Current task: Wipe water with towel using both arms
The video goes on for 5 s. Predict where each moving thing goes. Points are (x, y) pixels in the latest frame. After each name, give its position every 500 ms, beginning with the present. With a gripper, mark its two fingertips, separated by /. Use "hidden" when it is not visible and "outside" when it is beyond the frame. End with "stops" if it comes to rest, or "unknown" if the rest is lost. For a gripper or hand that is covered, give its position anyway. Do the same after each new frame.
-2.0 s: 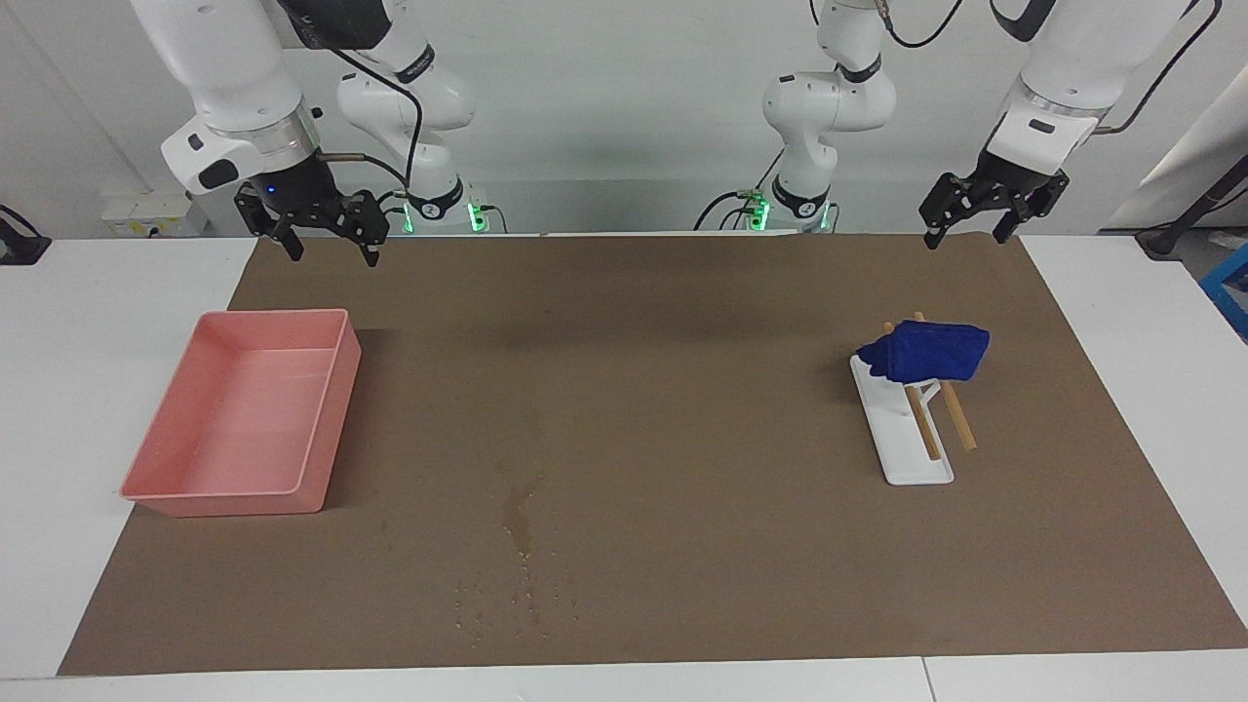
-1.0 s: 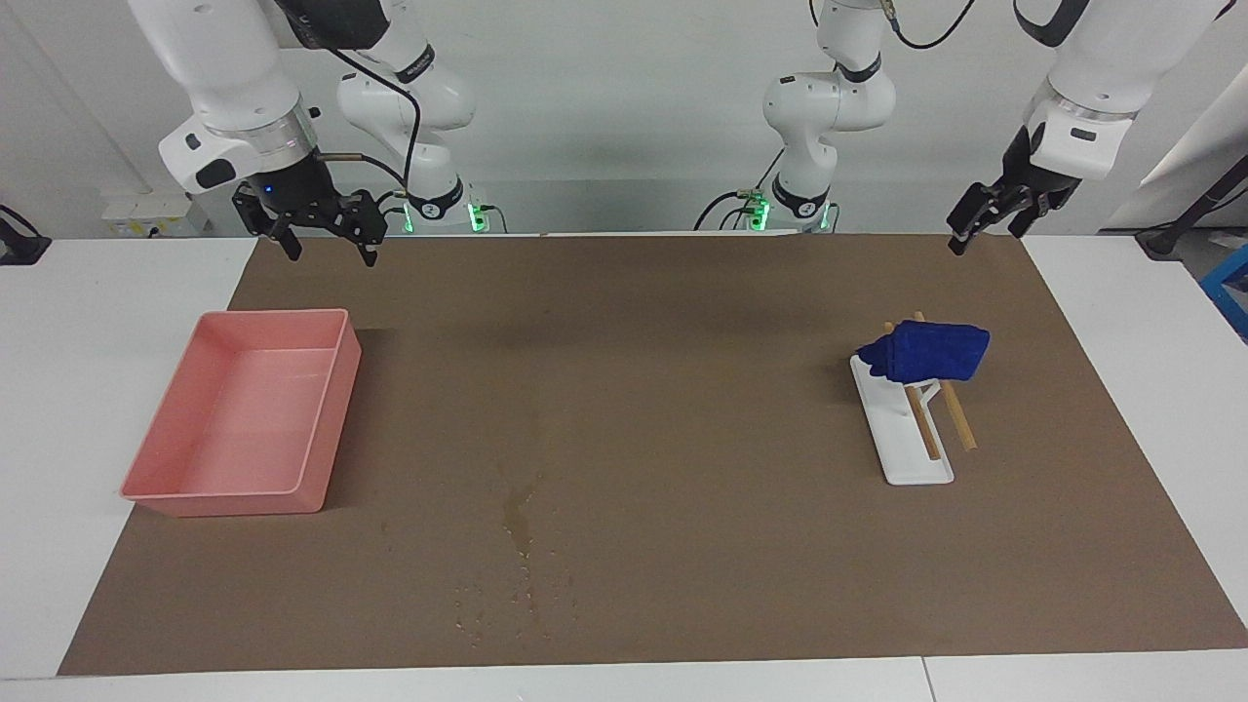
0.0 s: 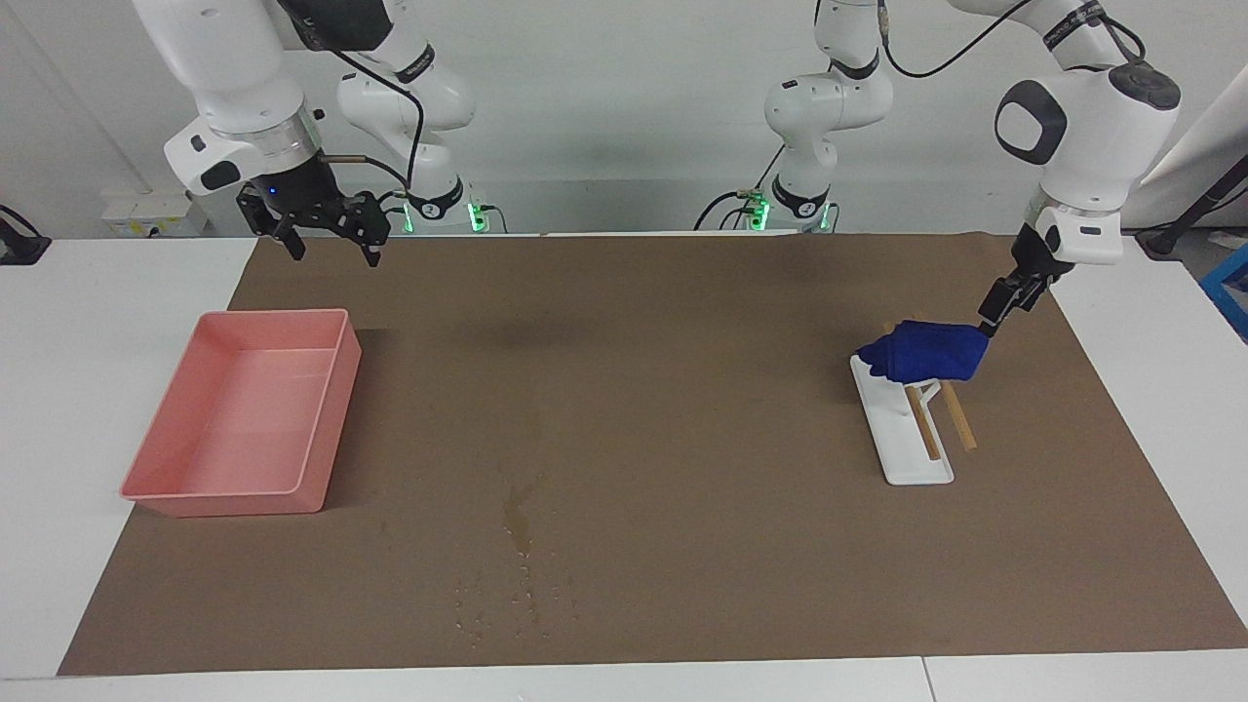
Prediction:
blue towel: (926, 351) (926, 351) (926, 351) (924, 349) (899, 342) (781, 328) (654, 300) (596, 290) (582, 293) (567, 289) (536, 324)
robot's left gripper: (991, 332)/(1026, 308) (964, 358)/(999, 333) (952, 365)/(981, 345) (968, 350)/(975, 345) (940, 344)/(944, 338) (810, 322)/(810, 315) (671, 283)/(669, 276) (627, 272)/(623, 266) (610, 262)/(604, 257) (597, 257)/(591, 252) (607, 261)/(589, 247)
robot's right gripper: (303, 255)/(373, 261) (305, 254)/(374, 261) (306, 254)/(375, 261) (307, 253)/(375, 261) (324, 250)/(387, 262) (408, 249)/(454, 267) (506, 259)/(535, 286) (537, 256)/(560, 291) (556, 264)/(579, 297) (565, 288)/(575, 304) (561, 296)/(566, 304)

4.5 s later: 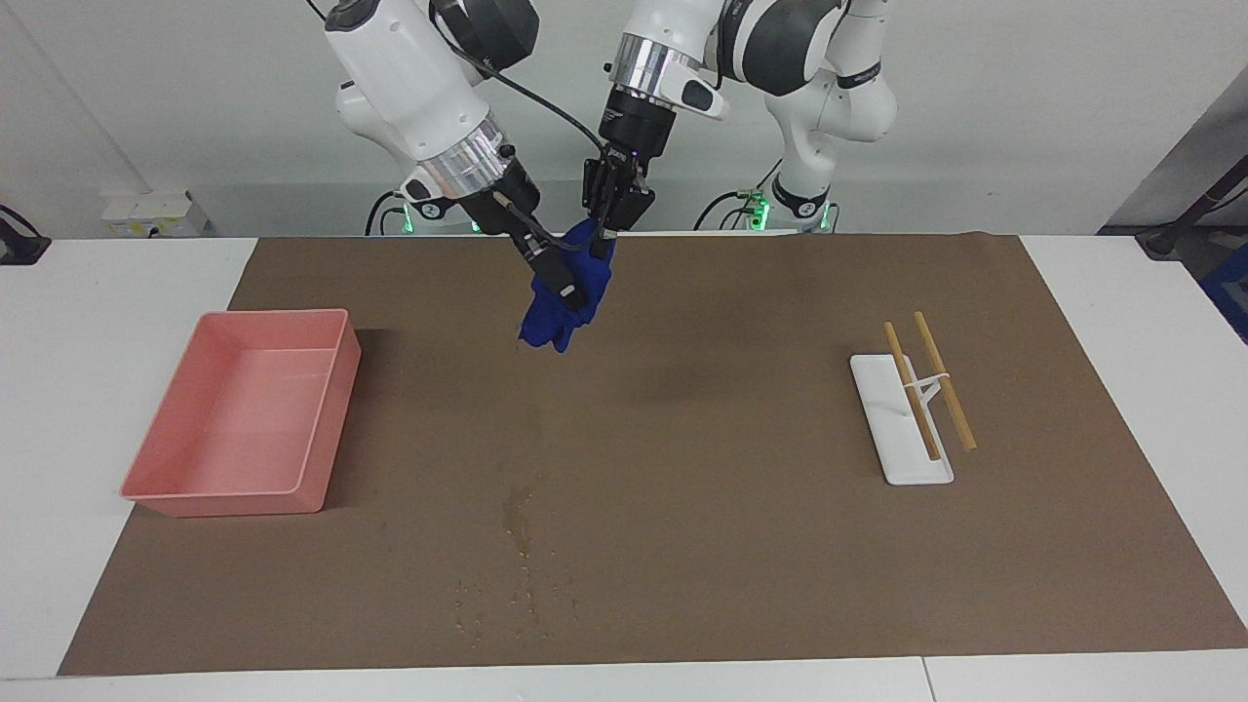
blue towel: (565, 289) (534, 327) (504, 369) (513, 499) (536, 556) (543, 566) (544, 559) (529, 535) (523, 483) (518, 452) (521, 418)
robot's left gripper: (597, 257)/(591, 252) (610, 263)/(591, 246) (733, 292)/(707, 262) (906, 318)/(882, 278) (982, 292)/(991, 250) (979, 260)/(1021, 232) (974, 259)/(1024, 238) (972, 257)/(1026, 239) (968, 266)/(1024, 250) (949, 284)/(1005, 270) (945, 280)/(1006, 269)
robot's right gripper: (565, 289)/(574, 303) (560, 297)/(564, 305) (504, 380)/(510, 386) (509, 520)/(516, 527) (547, 568)/(555, 575) (538, 578)/(544, 585) (546, 561)/(552, 569) (529, 537)/(534, 546) (522, 486)/(527, 494) (516, 444)/(522, 452) (515, 405)/(522, 412)

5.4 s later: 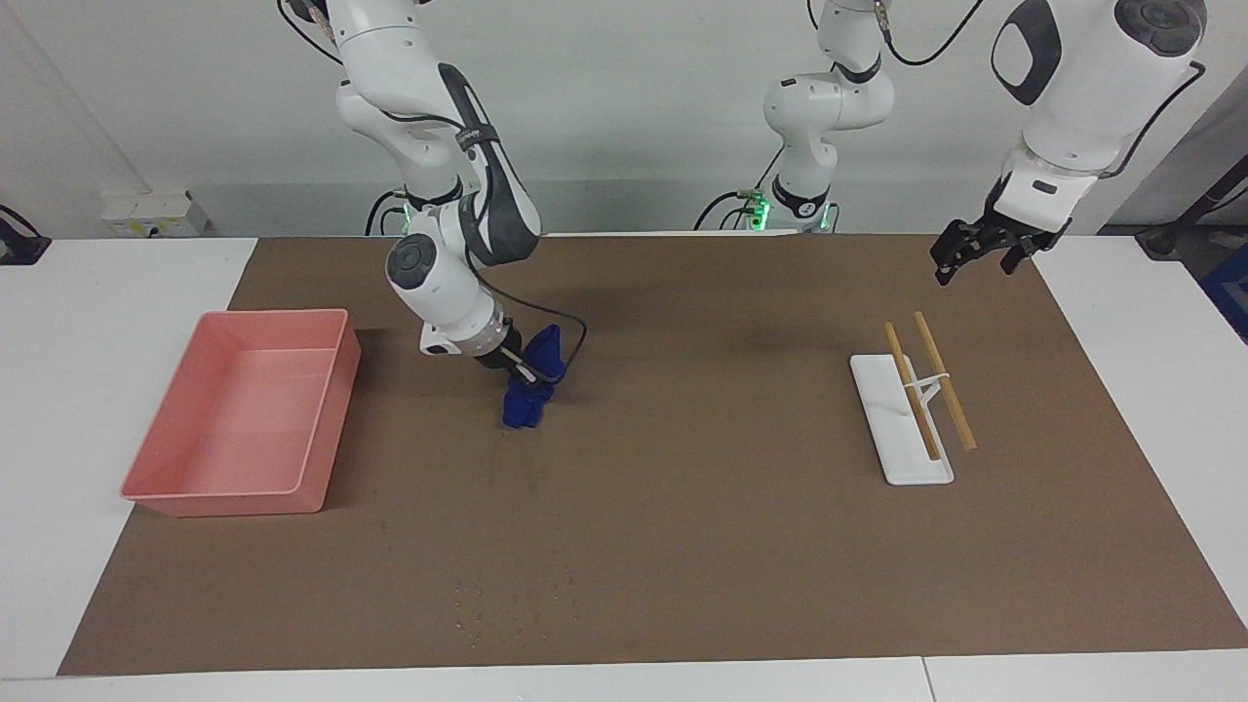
blue towel: (534, 378) (521, 371) (398, 361) (285, 356) (259, 377) (273, 381) stops
robot's left gripper: (946, 279)/(1007, 268) (948, 279)/(1008, 268) (945, 286)/(1006, 275) (945, 285)/(1007, 275) (933, 278)/(994, 271) (930, 267)/(992, 260) stops
robot's right gripper: (531, 381)/(539, 388) (550, 381)/(557, 388) (440, 360)/(447, 366) (284, 358)/(293, 363) (259, 381)/(269, 386) (260, 381)/(289, 393) (232, 361)/(282, 379) (292, 327)/(353, 336) (322, 270)/(392, 277) (303, 244)/(374, 252) (291, 246)/(361, 256)

